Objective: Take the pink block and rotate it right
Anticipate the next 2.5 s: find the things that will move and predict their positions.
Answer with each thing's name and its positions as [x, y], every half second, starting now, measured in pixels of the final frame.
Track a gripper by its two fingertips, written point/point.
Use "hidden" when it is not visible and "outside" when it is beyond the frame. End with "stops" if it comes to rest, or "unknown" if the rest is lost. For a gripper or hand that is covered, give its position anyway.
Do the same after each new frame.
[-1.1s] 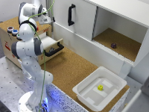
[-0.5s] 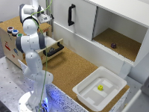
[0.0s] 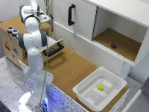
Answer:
gripper: [40, 24]/[33, 27] [40, 24]/[33, 27] [40, 24]/[35, 26] [38, 24]/[36, 25] [38, 24]/[35, 25] [36, 25]/[33, 24]

